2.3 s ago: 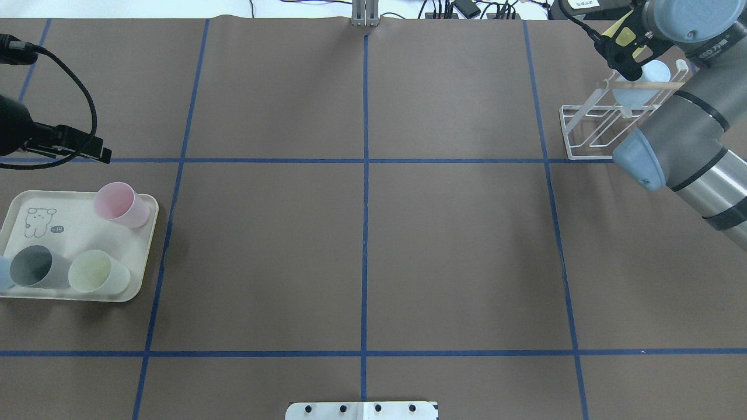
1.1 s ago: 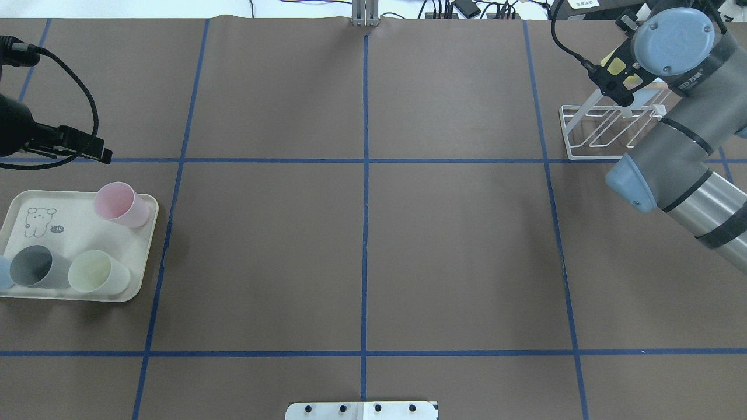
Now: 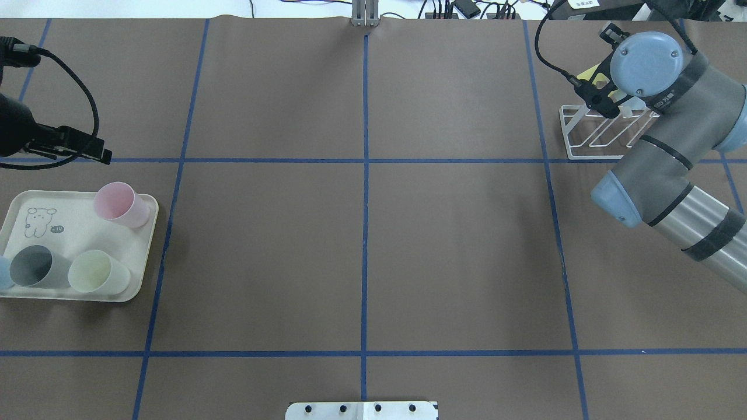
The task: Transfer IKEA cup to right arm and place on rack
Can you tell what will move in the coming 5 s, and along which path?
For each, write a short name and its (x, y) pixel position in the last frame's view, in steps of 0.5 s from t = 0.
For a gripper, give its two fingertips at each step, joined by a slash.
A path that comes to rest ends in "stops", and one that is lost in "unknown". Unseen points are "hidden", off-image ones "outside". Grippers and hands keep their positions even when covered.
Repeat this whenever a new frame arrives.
pink cup: (121, 205) (121, 205) (121, 205) (121, 205) (121, 205) (121, 204) (118, 194) (115, 185) (116, 176) (183, 179) (251, 181)
robot's left gripper: (58, 153)/(107, 158) (57, 152)/(107, 158) (34, 159)/(84, 169) (13, 172)/(62, 181) (38, 180)/(84, 182) (72, 194)/(112, 193) (96, 195)/(104, 195) (96, 193)/(97, 193) (86, 168)/(87, 168) (141, 144)/(142, 143) (237, 172)/(238, 172)
robot's right gripper: (652, 66)/(616, 38) (630, 49)/(598, 15) (575, 74)/(568, 24) (492, 140)/(509, 93) (449, 178)/(475, 137) (445, 183)/(472, 142) (445, 184)/(471, 144) (442, 187)/(468, 146) (407, 200)/(431, 160) (380, 225)/(399, 185) (372, 241)/(388, 198)

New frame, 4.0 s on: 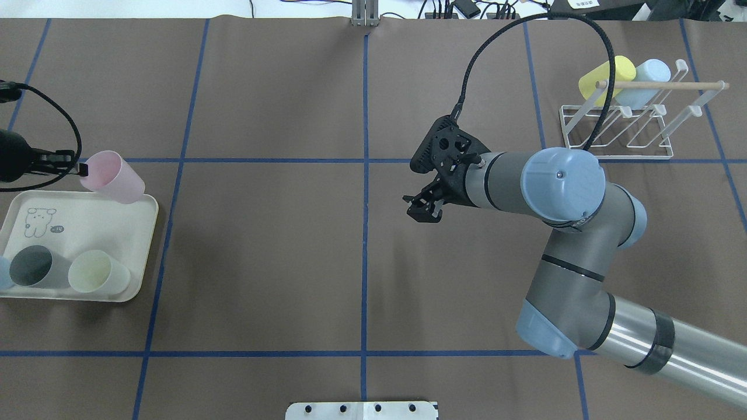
pink cup: (112, 176) (180, 178) (247, 181) (315, 183) (348, 198) (362, 209) (366, 215) (369, 210) (372, 201) (411, 171) (462, 133)
robot's left gripper: (85, 169)/(86, 169) (137, 144)/(138, 143) (231, 171)/(232, 170) (301, 193)/(302, 192) (319, 206)/(320, 206) (331, 214)/(332, 214) (334, 217)/(334, 217) (334, 216)/(336, 214) (303, 211)/(333, 183) (250, 194)/(292, 175) (133, 175)/(181, 171)
robot's right gripper: (409, 199)/(433, 159) (381, 224)/(400, 183) (372, 240)/(389, 198) (367, 243)/(383, 198) (365, 244)/(381, 199) (364, 245)/(380, 199) (363, 245)/(376, 205) (362, 243)/(373, 210) (369, 226)/(382, 195) (402, 190)/(415, 160) (462, 158)/(470, 123)

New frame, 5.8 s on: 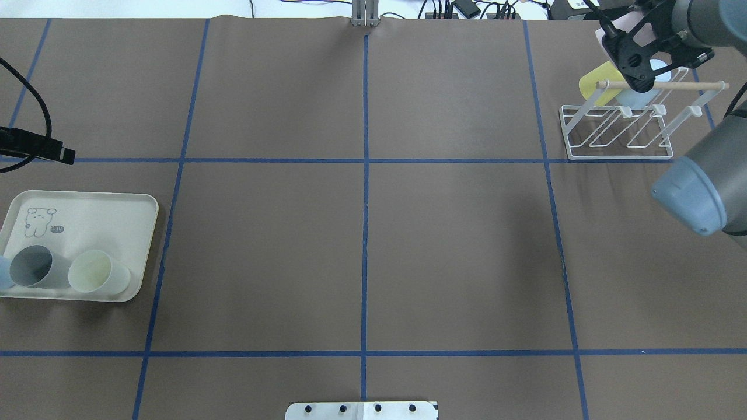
pink cup: (621, 33) (658, 19) (688, 12) (696, 26) (696, 40) (696, 46) (694, 51) (693, 56) (693, 59) (680, 70) (673, 74)
robot's right gripper: (654, 42)/(633, 10) outside outside (734, 10)/outside (728, 31)/(697, 17) (728, 38)/(697, 24) (724, 42)/(692, 28) (722, 47)/(690, 34) (724, 52)/(692, 39) (723, 54)/(690, 41) (726, 56)/(682, 39)

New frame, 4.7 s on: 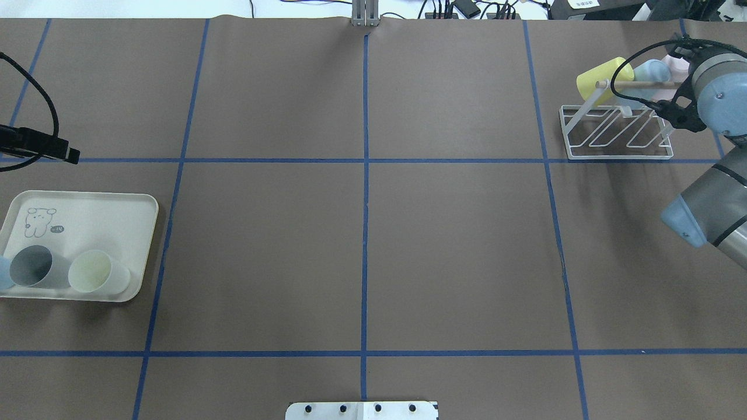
robot's left gripper: (26, 151)/(75, 157) (26, 150)/(75, 157) (26, 150)/(75, 157) (18, 149)/(67, 159) outside/(22, 174) outside outside outside outside outside outside
robot's right gripper: (726, 56)/(685, 40) (724, 52)/(679, 35) (717, 23)/(673, 1) (693, 42)/(664, 1) (628, 104)/(631, 50) (561, 153)/(581, 106) (509, 184)/(533, 144) (497, 198)/(521, 157) stops

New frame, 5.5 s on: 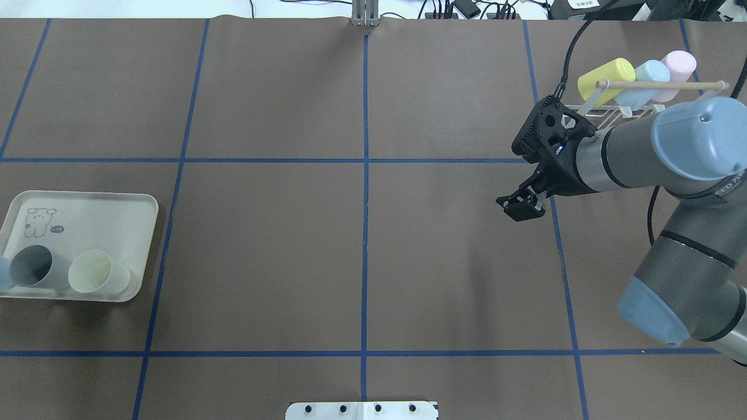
light blue cup: (4, 273) (4, 270) (4, 267) (4, 257) (4, 219) (44, 191) (98, 168) (152, 145) (261, 150) (320, 162) (340, 197)
robot's left gripper: outside outside outside outside outside outside (48, 134)/(49, 133) (156, 149)/(156, 149) (253, 159)/(254, 158) (293, 174)/(294, 173) (312, 206)/(313, 205)
robot's right gripper: (500, 202)/(524, 161) (500, 202)/(523, 161) (495, 203)/(518, 162) (474, 211)/(493, 169) (453, 221)/(470, 178) (428, 231)/(443, 185) (406, 241)/(416, 193) (403, 231)/(417, 185) (382, 227)/(406, 184) (355, 241)/(381, 198) (353, 244)/(379, 200)

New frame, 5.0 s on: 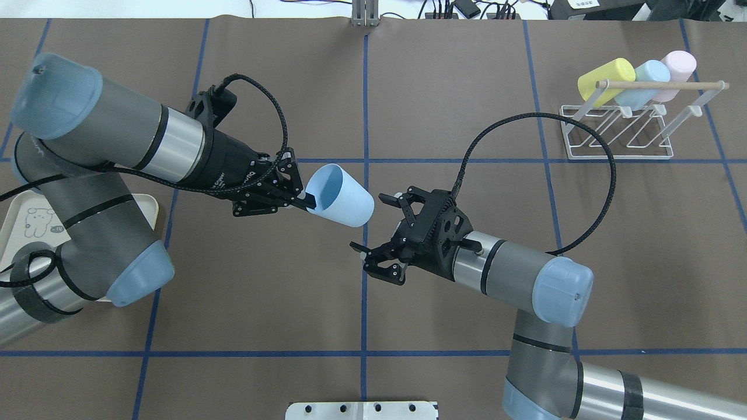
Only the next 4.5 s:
light blue cup: (340, 196) (349, 205) (352, 214) (352, 217) (351, 218) (350, 218) (355, 210) (369, 196) (435, 159) (537, 116)
robot's left gripper: (311, 205)/(312, 204) (322, 215)/(322, 215) (324, 223)/(325, 222) (324, 224)/(325, 223) (324, 223)/(325, 223) (323, 223)/(326, 222) (292, 217)/(328, 194) (253, 192)/(294, 170) (143, 142)/(193, 139) outside/(47, 124)
robot's right gripper: (353, 244)/(379, 200) (352, 246)/(378, 201) (352, 248)/(377, 203) (353, 250)/(374, 209) (354, 247)/(370, 215) (352, 247)/(368, 216) (354, 245)/(370, 213) (376, 222)/(391, 190) (445, 184)/(454, 148) (567, 126)/(560, 88)

